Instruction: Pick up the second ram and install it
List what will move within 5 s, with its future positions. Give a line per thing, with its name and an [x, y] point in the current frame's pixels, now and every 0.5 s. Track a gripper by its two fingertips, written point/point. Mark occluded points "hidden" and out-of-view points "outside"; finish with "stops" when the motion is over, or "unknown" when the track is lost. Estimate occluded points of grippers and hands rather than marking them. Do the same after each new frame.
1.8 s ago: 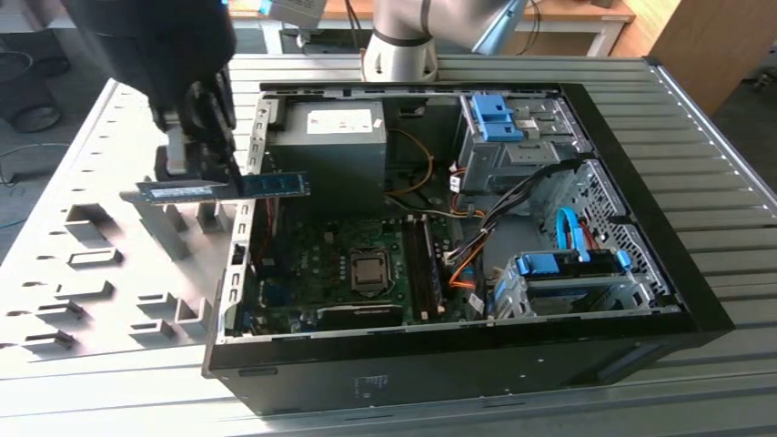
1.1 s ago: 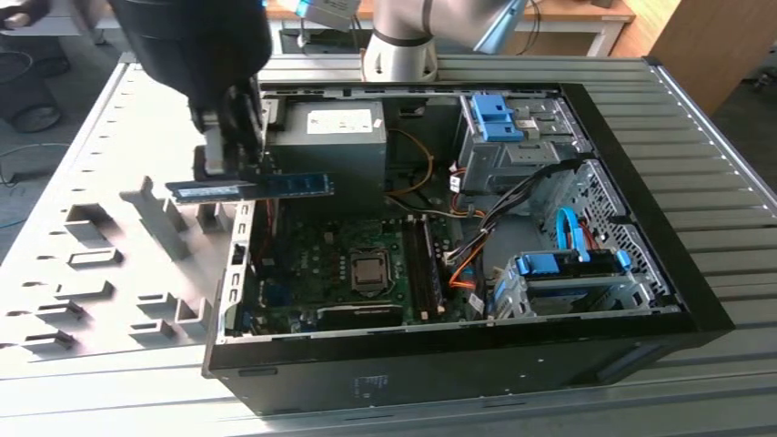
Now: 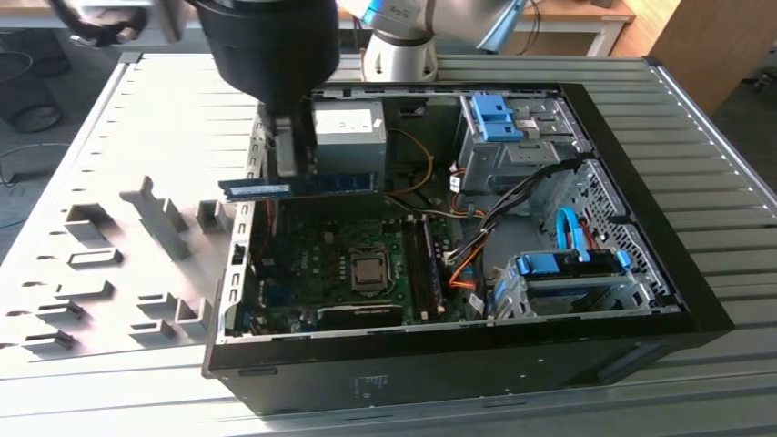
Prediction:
blue RAM stick: [297, 187] [322, 190] [341, 195] [357, 202] [362, 207] [366, 213] [371, 219] [375, 223] [378, 228] [381, 232] [385, 236]
gripper: [309, 194]/[309, 197] [331, 198]/[332, 201] [354, 202]/[354, 206] [366, 208]/[366, 211] [376, 213]/[376, 216] [379, 218]/[380, 221] [380, 223]/[381, 226] [381, 228]/[382, 231] [383, 233]/[384, 236] [388, 237]/[389, 240] [392, 240]/[392, 243]

